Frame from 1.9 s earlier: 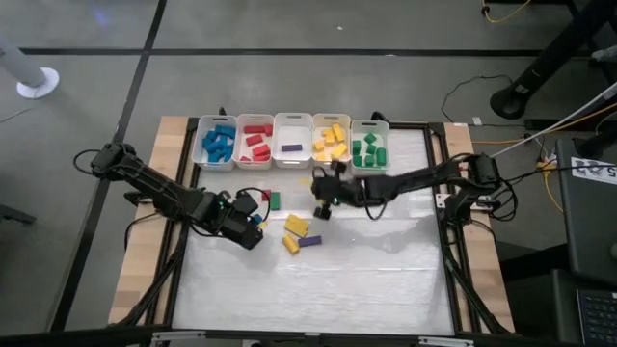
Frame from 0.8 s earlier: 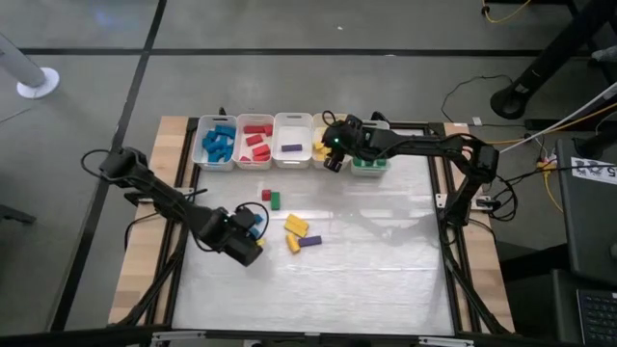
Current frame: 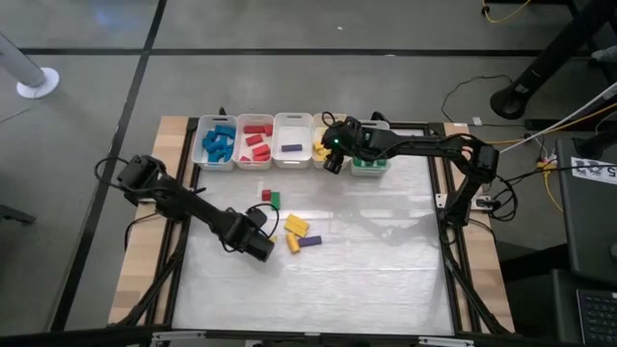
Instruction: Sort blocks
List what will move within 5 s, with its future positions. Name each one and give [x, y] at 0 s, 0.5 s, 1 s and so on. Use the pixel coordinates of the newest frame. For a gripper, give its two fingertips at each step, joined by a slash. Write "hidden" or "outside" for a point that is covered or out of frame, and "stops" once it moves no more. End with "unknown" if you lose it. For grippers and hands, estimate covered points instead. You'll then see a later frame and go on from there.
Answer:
robot's left gripper: [248, 228]/[257, 237] [250, 228]/[258, 238] [254, 227]/[258, 233] [234, 190]/[238, 196] [212, 144]/[219, 149] [204, 130]/[213, 134] [204, 126]/[212, 130] [208, 130]/[216, 134] [209, 133]/[216, 138] [208, 133]/[215, 138] [212, 134]/[221, 140]
robot's right gripper: [328, 148]/[333, 137] [328, 149]/[334, 137] [329, 151]/[335, 139] [321, 167]/[326, 154] [315, 197]/[316, 183] [315, 217]/[314, 203] [316, 234]/[314, 220] stops

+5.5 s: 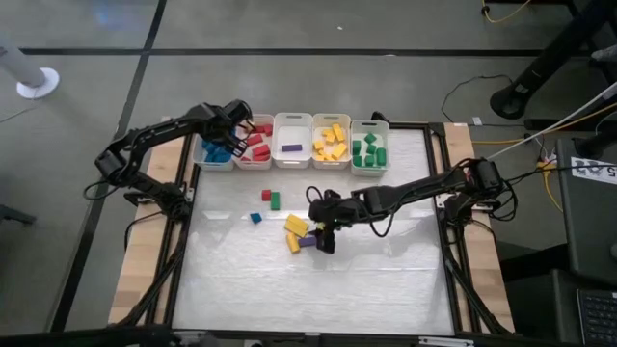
yellow cylinder block: [293, 244] [293, 243] [293, 242] [295, 238] [296, 236] [298, 221] [306, 180] [316, 158] [321, 146] stops
purple block: [309, 241] hidden hidden hidden hidden hidden [316, 230] stops
robot's left gripper: [217, 138]/[228, 145] [226, 138]/[236, 146] [234, 143]/[243, 151] [242, 148]/[250, 158] [249, 158]/[256, 169] [245, 167]/[251, 178] [242, 171]/[248, 183] [250, 181]/[255, 193] [263, 184]/[269, 196] [267, 197]/[276, 206] [271, 201]/[281, 208]
robot's right gripper: [309, 235]/[311, 221] [292, 246]/[299, 236] [290, 244]/[297, 234] [291, 243]/[299, 233] [296, 240]/[301, 234] [294, 232]/[299, 225] [308, 179]/[314, 171] [324, 141]/[331, 135] stops

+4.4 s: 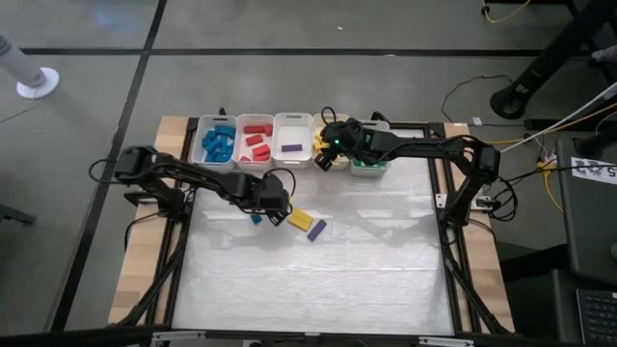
yellow cylinder block: [321, 146] [321, 146] [327, 149] hidden hidden hidden hidden [333, 154] stops
robot's left gripper: [268, 194]/[277, 203] [270, 199]/[280, 207] [274, 201]/[285, 208] [273, 205]/[283, 210] [271, 205]/[282, 209] [276, 206]/[279, 208] [278, 202]/[278, 202] [282, 185]/[285, 188] [285, 177]/[293, 181] [284, 182]/[291, 187] [274, 190]/[282, 195]
robot's right gripper: [321, 143]/[327, 136] [321, 143]/[327, 136] [320, 140]/[328, 132] [317, 143]/[325, 135] [316, 145]/[324, 136] [324, 158]/[329, 147] [327, 171]/[330, 160] stops

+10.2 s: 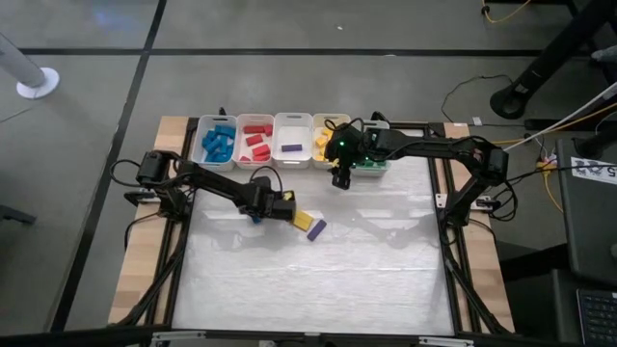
robot's left gripper: [268, 199]/[276, 198] [270, 200]/[278, 199] [266, 212]/[274, 213] [260, 215]/[268, 215] [253, 218]/[261, 215] [253, 217]/[261, 214] [251, 206]/[259, 204] [249, 199]/[258, 197] stops

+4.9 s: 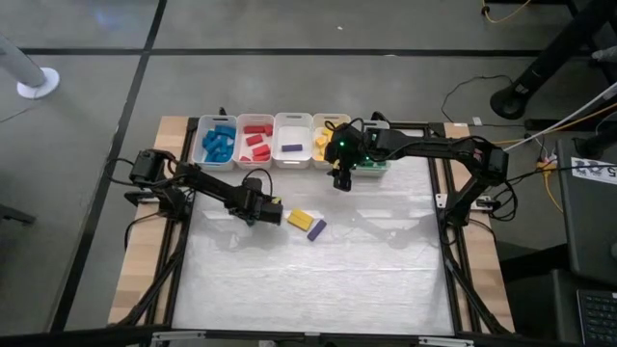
green block: hidden hidden [295, 172] [312, 168] [313, 175] [313, 177] [315, 180] [315, 179] [321, 167] [346, 149] [362, 144]
robot's left gripper: [253, 199]/[261, 199] [258, 198]/[264, 199] [291, 174]/[296, 177] [313, 171]/[315, 176] [315, 175]/[316, 181] [315, 176]/[316, 182] [315, 177]/[316, 183] [315, 176]/[316, 184] [312, 159]/[315, 170] [300, 163]/[304, 173] [298, 185]/[298, 197]
robot's right gripper: [327, 174]/[329, 163] [330, 170]/[332, 159] [349, 161]/[349, 148] [333, 176]/[327, 163] [321, 183]/[315, 170] [319, 186]/[312, 173] [316, 187]/[311, 179] [316, 186]/[313, 181] [319, 173]/[317, 168] [358, 140]/[358, 136] [367, 133]/[368, 128]

